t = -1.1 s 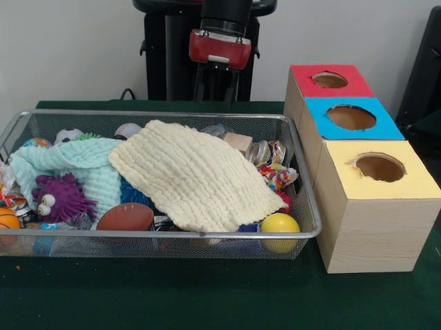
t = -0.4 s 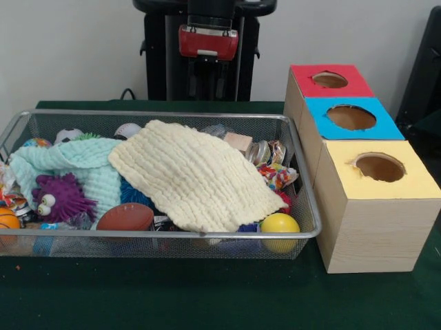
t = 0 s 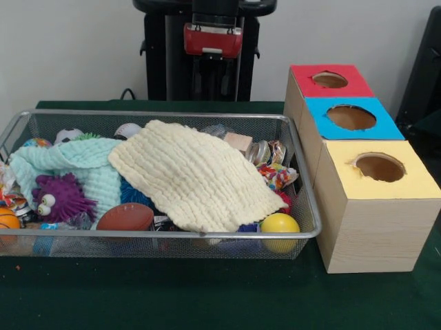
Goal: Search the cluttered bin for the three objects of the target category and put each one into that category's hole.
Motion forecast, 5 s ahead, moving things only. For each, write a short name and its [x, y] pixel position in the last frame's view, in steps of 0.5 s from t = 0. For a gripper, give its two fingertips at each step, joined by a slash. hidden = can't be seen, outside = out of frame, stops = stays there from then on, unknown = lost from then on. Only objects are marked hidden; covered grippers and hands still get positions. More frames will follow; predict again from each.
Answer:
gripper: [219, 94]/[198, 92] [225, 94]/[204, 92] [231, 96]/[211, 95] [235, 97]/[215, 97] [237, 100]/[217, 100] [237, 102]/[217, 101] [234, 101]/[214, 100] [229, 102]/[210, 100] [228, 106]/[208, 105] [228, 107]/[209, 105] [230, 109]/[211, 108]

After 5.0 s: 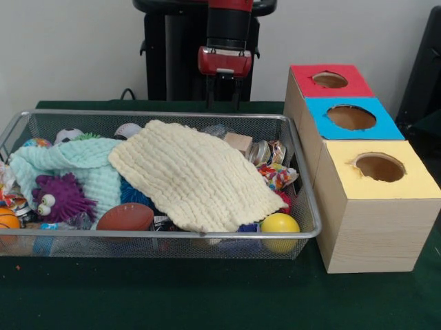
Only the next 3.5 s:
gripper: [230, 109]/[211, 108] [230, 114]/[211, 113] [228, 124]/[209, 123] [227, 130]/[208, 129] stops

